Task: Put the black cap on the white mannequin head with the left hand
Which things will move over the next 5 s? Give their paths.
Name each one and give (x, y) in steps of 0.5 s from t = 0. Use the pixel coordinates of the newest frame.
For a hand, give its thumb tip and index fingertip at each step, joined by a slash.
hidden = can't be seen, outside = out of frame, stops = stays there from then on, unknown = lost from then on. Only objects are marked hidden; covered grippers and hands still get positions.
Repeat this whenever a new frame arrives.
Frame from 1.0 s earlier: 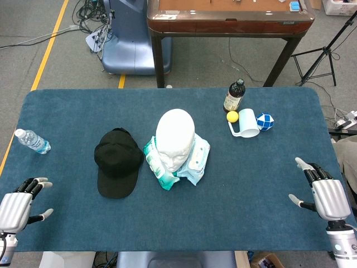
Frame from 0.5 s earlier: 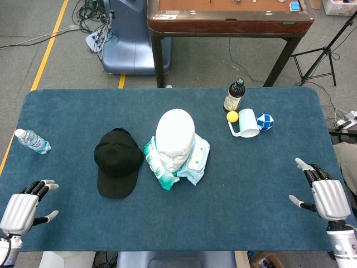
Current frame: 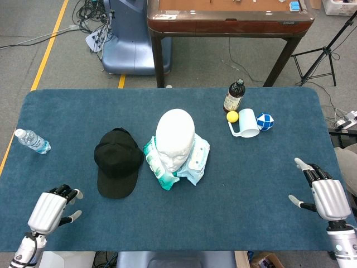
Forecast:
black baseball cap: (118, 162) (118, 162) (118, 162) (118, 162) (118, 162) (118, 162) (118, 157) (118, 151) (118, 146) (120, 144) (123, 141)
left robot hand: (81, 212)/(82, 197) (104, 208)/(107, 194) (110, 206)/(112, 192) (111, 204)/(113, 189) (112, 202)/(114, 187) (113, 199)/(113, 186) (113, 192)/(113, 177) (109, 183)/(109, 169) (109, 176)/(108, 161) (115, 172)/(113, 159) (120, 168)/(119, 162)
right robot hand: (289, 196)/(295, 159) (292, 194)/(299, 157) (293, 194)/(300, 157) (293, 194)/(300, 157) (293, 194)/(301, 156) (294, 194)/(301, 156) (295, 194)/(302, 157) (295, 194)/(302, 157) (296, 195)/(304, 157) stops

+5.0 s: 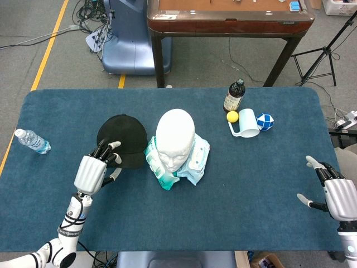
black baseball cap: (123, 141) (117, 140) (120, 141) (135, 128) (158, 121) (180, 132) (177, 142) (175, 144) stops
left robot hand: (120, 168)/(119, 162) (119, 166)/(118, 163) (117, 162)/(114, 160) (140, 158)/(139, 155) (169, 156)/(170, 152) (194, 168)/(196, 166) (189, 173)/(194, 170) (177, 171)/(188, 157) (149, 174)/(163, 148) (108, 178)/(113, 151) (78, 198)/(80, 174)
right robot hand: (297, 194)/(306, 156) (298, 194)/(307, 156) (298, 195)/(307, 157) (299, 195)/(309, 157) (301, 195)/(312, 157) (303, 195)/(315, 156) (302, 195)/(313, 157) (301, 195)/(312, 156) (300, 195)/(310, 157) (299, 194)/(309, 157) (297, 194)/(307, 156)

